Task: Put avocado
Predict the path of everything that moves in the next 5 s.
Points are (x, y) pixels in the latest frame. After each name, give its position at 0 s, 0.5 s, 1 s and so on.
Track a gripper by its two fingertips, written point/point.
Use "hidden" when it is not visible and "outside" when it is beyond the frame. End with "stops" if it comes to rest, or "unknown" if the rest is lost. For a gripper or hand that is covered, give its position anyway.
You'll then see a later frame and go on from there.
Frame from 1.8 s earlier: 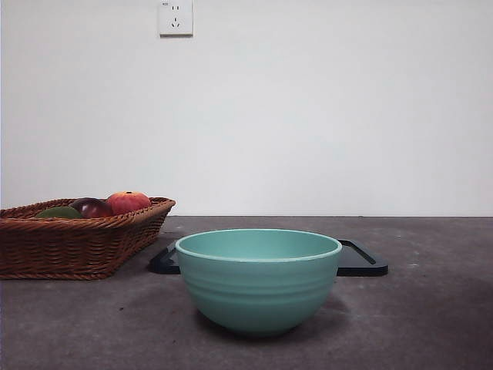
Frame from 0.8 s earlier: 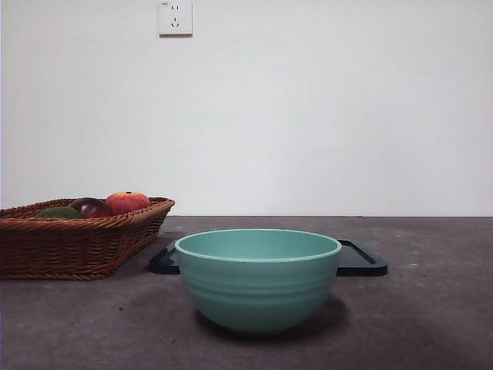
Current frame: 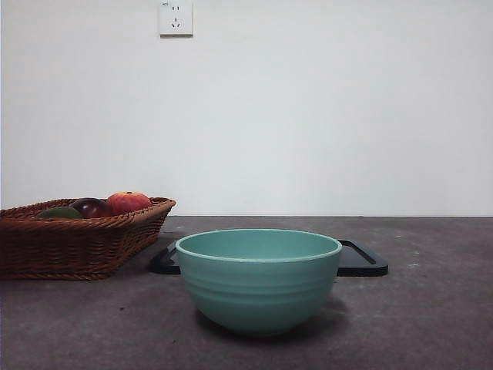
green avocado: (59, 227) (59, 227) (59, 227) (59, 227) (59, 227) (59, 227) (57, 228) (52, 228) (99, 159) (202, 165) (247, 243)
left gripper: outside outside outside outside outside outside (8, 207)/(76, 200) (30, 247)/(74, 244) (78, 178)/(132, 173) (185, 185)/(247, 179) (222, 264)/(285, 260)

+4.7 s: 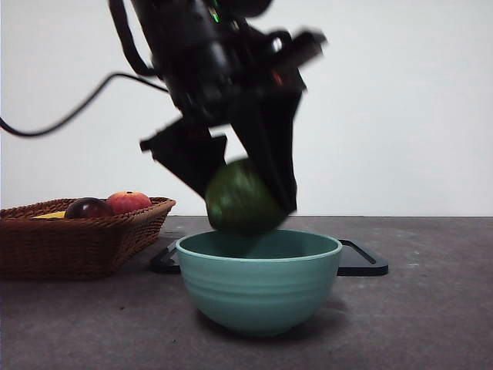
green avocado: (245, 198) (248, 271) (267, 274) (267, 274) (268, 274) (268, 274) (267, 274) (265, 240) (262, 220) (260, 226) (261, 230)
teal bowl: (258, 281) (252, 279) (259, 282) (259, 282) (259, 282) (259, 282) (259, 282) (262, 246) (260, 224) (259, 228) (262, 233)
left gripper: (230, 219)/(293, 213) (218, 291)/(281, 288) (234, 262)/(318, 254) outside outside outside outside outside outside outside outside
right gripper: outside outside outside outside (374, 0)/(435, 76) (317, 127)/(399, 165) (311, 255)/(389, 265) (316, 241)/(349, 244) (305, 219)/(311, 219) (289, 226)/(308, 229) (285, 188)/(333, 193)

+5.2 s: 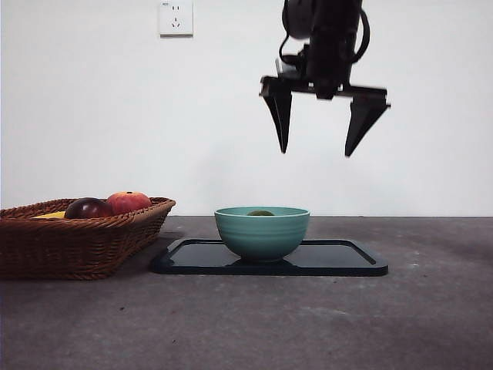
right gripper: (283, 153)/(347, 156) (388, 67)/(465, 66) outside outside outside outside outside outside outside outside outside

